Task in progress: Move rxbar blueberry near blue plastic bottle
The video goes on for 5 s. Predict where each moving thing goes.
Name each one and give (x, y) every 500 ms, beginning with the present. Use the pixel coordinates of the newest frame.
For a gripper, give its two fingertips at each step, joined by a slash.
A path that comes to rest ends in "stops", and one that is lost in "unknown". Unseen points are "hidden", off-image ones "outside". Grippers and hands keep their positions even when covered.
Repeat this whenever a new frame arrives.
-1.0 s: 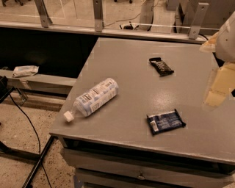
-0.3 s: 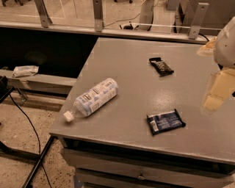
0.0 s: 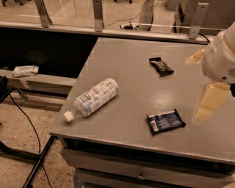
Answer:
dark blue rxbar blueberry: (166, 122) (166, 122) (166, 122) (166, 124) (167, 129) (166, 119) (163, 107) (145, 98) (126, 102) (119, 109) (114, 111)
robot gripper with yellow fingers: (198, 122)/(186, 63) (185, 139)/(169, 82) (179, 147)/(163, 91) (173, 144)/(161, 102) (168, 140)/(163, 115) (166, 130)/(160, 109) (163, 118)/(157, 97) (146, 108)/(140, 88) (127, 112)/(121, 93) (120, 118)/(114, 99) (115, 120)/(109, 101)

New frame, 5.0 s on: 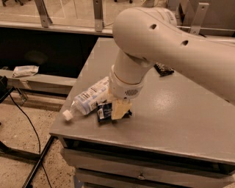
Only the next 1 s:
robot gripper with yellow fingers: (115, 120)/(109, 101) (121, 119)/(113, 93) (143, 118)/(126, 71)

